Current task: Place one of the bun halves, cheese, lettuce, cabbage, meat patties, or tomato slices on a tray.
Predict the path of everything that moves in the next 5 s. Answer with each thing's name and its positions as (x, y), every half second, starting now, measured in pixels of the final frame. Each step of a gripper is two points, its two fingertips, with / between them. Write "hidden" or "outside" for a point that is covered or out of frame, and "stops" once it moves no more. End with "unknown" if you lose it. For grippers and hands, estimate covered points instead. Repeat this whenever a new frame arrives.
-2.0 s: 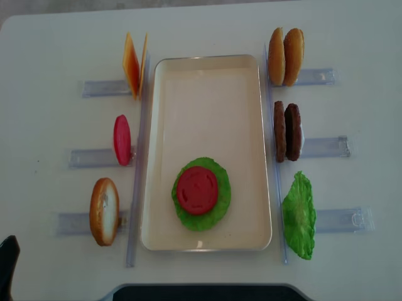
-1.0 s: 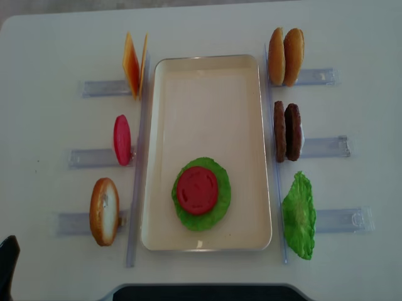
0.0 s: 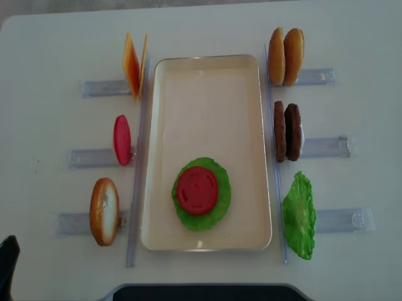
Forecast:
right gripper: outside outside outside outside (361, 100)/(397, 102) (321, 100)/(359, 100) (274, 104)/(314, 102) (263, 111)/(303, 108) (258, 117)/(298, 112) (256, 121)/(296, 115) (253, 124)/(293, 118)

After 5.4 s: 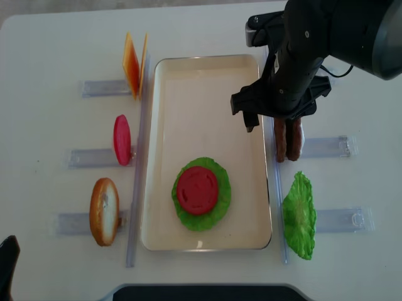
brown meat patty: (280, 132) (280, 132) (276, 134) (276, 133) (277, 133) (279, 119) (291, 88) (298, 107) (298, 148) (291, 180) (291, 179)
right gripper: (251, 128)/(290, 122) (253, 133)/(288, 127) (262, 132)/(281, 128) (268, 127)/(278, 125) (269, 128)/(279, 125) (273, 109)/(284, 106) (285, 78)/(297, 75) (291, 95)/(305, 95) (291, 140)/(306, 141) (284, 179)/(300, 179) (283, 178)/(300, 177)

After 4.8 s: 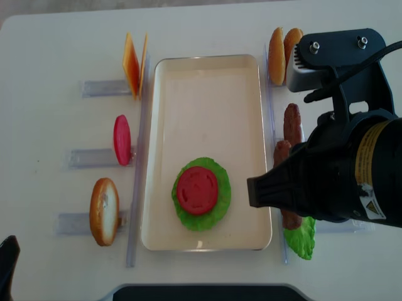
brown meat patty: (287, 184) (295, 173) (296, 169) (297, 164) (281, 139) (279, 131) (277, 127) (273, 135) (265, 154) (245, 165) (221, 175)
right gripper: (279, 185)/(296, 184) (287, 170)/(303, 170) (289, 165)/(302, 163) (292, 159)/(300, 155) (290, 128)/(288, 123) (292, 121)/(291, 116) (293, 118)/(293, 114) (289, 126)/(289, 122) (279, 144)/(278, 140) (258, 154)/(256, 151) (233, 164)/(231, 160)

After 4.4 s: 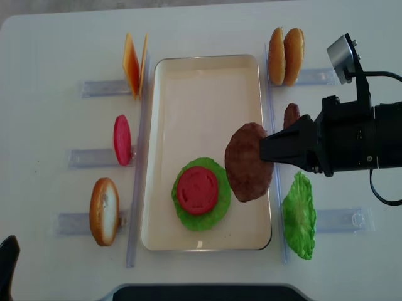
brown meat patty: (249, 162) (226, 173) (202, 184) (196, 184) (195, 182) (194, 179) (194, 177) (193, 179) (190, 182) (193, 177) (197, 178)
right gripper: (263, 152)/(261, 149) (238, 162)/(236, 158) (214, 172)/(211, 168) (206, 173)/(204, 169) (204, 170)/(201, 167) (202, 168)/(199, 164) (202, 166)/(199, 162) (202, 167)/(199, 163) (200, 170)/(197, 167) (202, 165)/(199, 162) (206, 166)/(203, 162)

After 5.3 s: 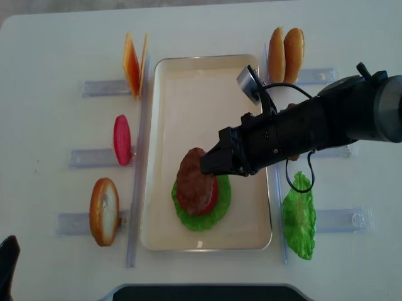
brown meat patty: (195, 181) (192, 183) (191, 185) (190, 186) (189, 187) (192, 189) stops
right gripper: (204, 168)/(201, 164) (202, 170)/(198, 166) (201, 172)/(198, 168) (201, 174)/(198, 170) (200, 176)/(197, 172) (205, 176)/(196, 170) (210, 176)/(195, 169) (242, 137)/(243, 134) (275, 98)/(291, 99) (355, 60)/(393, 60) outside

